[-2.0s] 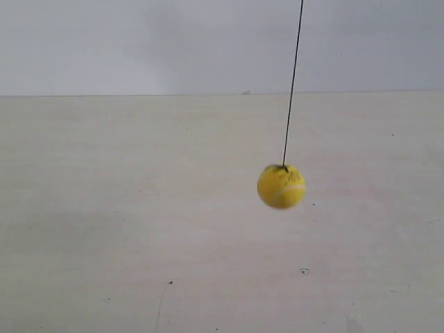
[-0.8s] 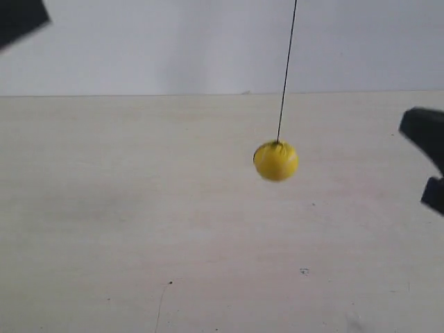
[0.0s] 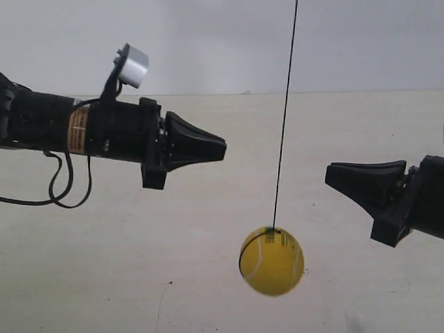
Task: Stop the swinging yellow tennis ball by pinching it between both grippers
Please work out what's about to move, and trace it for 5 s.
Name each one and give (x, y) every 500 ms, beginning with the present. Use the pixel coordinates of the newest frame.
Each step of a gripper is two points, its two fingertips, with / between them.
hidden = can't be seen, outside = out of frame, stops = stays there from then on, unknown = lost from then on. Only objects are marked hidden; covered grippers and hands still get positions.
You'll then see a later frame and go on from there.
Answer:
yellow tennis ball: (272, 261) (255, 207) (271, 136) (281, 146) (272, 160) (263, 136) (285, 142) (276, 150) (268, 145) (296, 170) (282, 171)
robot's left gripper: (224, 148)/(225, 150) (253, 179)/(254, 181) (256, 181)/(257, 184) (253, 176)/(254, 179) (256, 174)/(257, 176) (253, 161)/(254, 164) (236, 150)/(238, 152) (247, 154)/(248, 156) (246, 150)/(247, 153) (239, 147)/(241, 149) (254, 157)/(255, 160)
robot's right gripper: (326, 172)/(326, 172) (284, 197)/(284, 197) (282, 197)/(282, 197) (294, 192)/(294, 192) (298, 190)/(298, 190) (305, 180)/(305, 180) (306, 152)/(306, 152) (306, 159)/(306, 159) (308, 144)/(308, 144) (306, 148)/(306, 148) (300, 157)/(300, 157)

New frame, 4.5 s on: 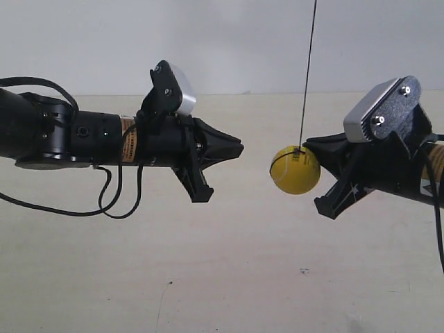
yellow tennis ball: (296, 170) (282, 171) (277, 173) (279, 164) (276, 153) (273, 156) (272, 158) (272, 159) (272, 161) (274, 164) (276, 168)
robot's left gripper: (239, 147)/(241, 149) (254, 157)/(255, 160) (255, 164)/(256, 167) (256, 167)/(256, 170) (253, 162)/(253, 165) (256, 163)/(257, 166) (257, 166)/(257, 169) (244, 155)/(245, 157) (249, 142)/(250, 145) (253, 156)/(254, 158) (253, 156)/(254, 158)
robot's right gripper: (306, 148)/(306, 148) (300, 157)/(300, 157) (295, 164)/(295, 164) (307, 155)/(307, 155) (308, 158)/(308, 158) (296, 163)/(296, 163) (294, 160)/(294, 160) (300, 162)/(300, 162) (300, 158)/(300, 158) stops

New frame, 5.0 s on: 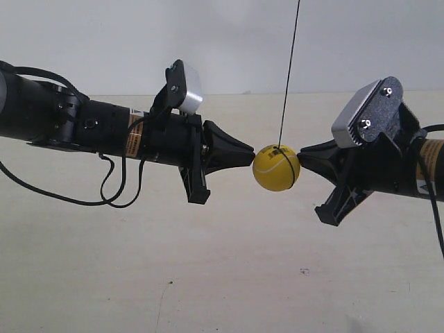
yellow tennis ball: (276, 168) (279, 164) (282, 160) (287, 161) (285, 162) (284, 156) (293, 166) (292, 157) (296, 156) (296, 167) (293, 164)
robot's left gripper: (253, 156)/(254, 158) (253, 156)/(254, 158) (252, 155)/(253, 158) (203, 120)/(204, 122) (132, 89)/(134, 93) outside outside stops
robot's right gripper: (300, 158)/(300, 158) (305, 162)/(305, 162) (306, 158)/(306, 158) (342, 113)/(342, 113) (440, 64)/(440, 64) outside outside outside outside outside outside

